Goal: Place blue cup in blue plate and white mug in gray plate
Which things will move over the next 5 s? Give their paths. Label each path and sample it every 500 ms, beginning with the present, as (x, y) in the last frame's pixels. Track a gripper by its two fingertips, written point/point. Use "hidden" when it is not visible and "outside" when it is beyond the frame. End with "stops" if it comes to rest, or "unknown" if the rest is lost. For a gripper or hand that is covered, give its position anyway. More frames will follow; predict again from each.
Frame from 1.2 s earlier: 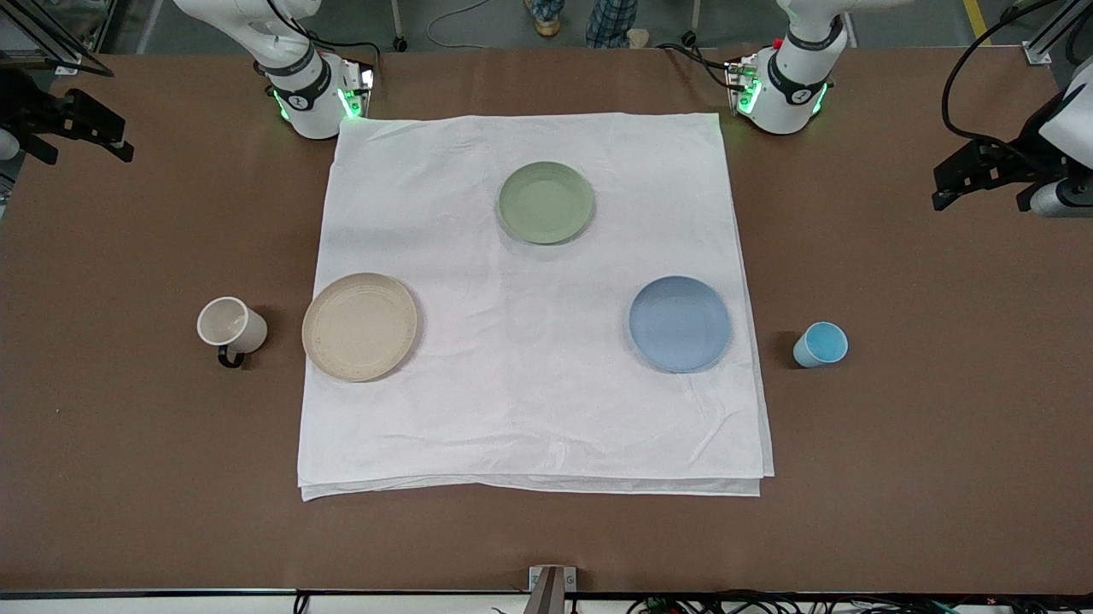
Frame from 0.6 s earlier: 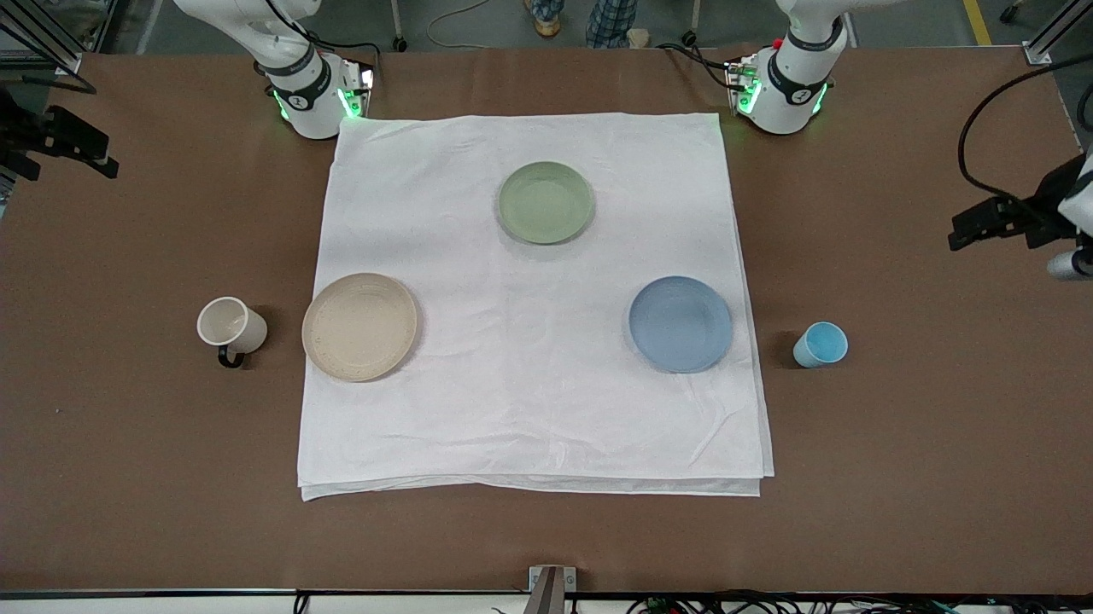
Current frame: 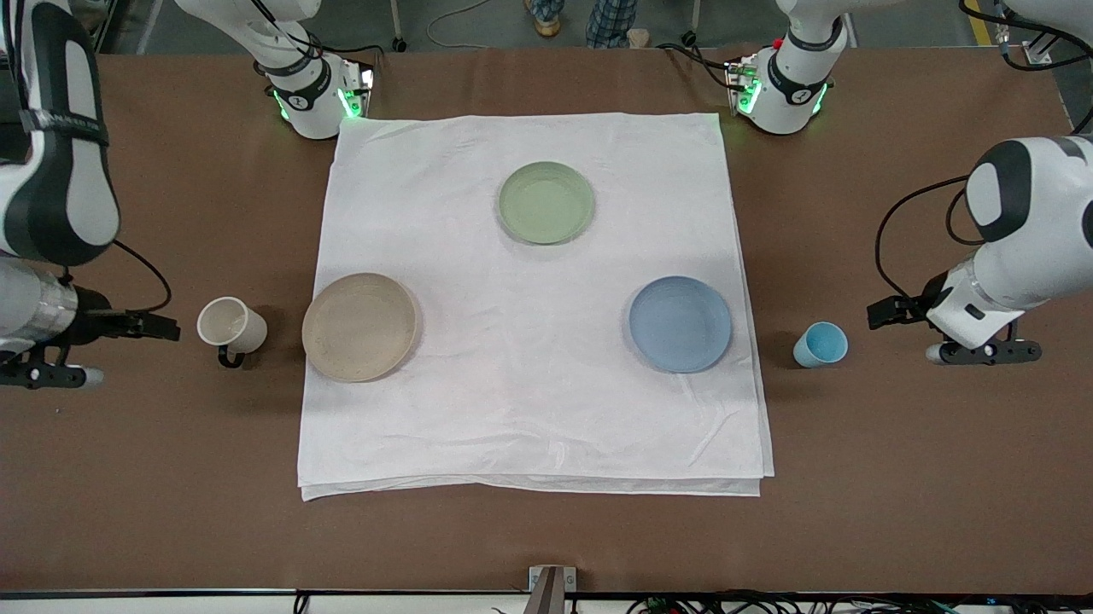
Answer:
white mug with black handle: (232, 327) (233, 327) (234, 325) (241, 319) (286, 314) (350, 310) (365, 309) stops
blue cup: (820, 345) (820, 345) (818, 344) (791, 343) (747, 336) (697, 325) (685, 322) stops
robot's left gripper: (874, 324)/(929, 322) (840, 340)/(878, 339) (825, 343)/(851, 342) (819, 346)/(821, 346) (734, 324)/(735, 324) (699, 317)/(706, 317) (701, 335)/(734, 330) (826, 318)/(886, 306) (950, 236)/(1026, 232) (931, 197)/(1009, 194) (928, 199)/(1005, 196)
robot's right gripper: (118, 329)/(173, 332) (193, 351)/(237, 355) (211, 348)/(240, 351) (223, 348)/(235, 349) (268, 335)/(277, 338) (348, 332)/(358, 335) (283, 318)/(327, 328) (94, 256)/(158, 256) (35, 226)/(107, 224) (64, 215)/(132, 212) (52, 168)/(121, 166)

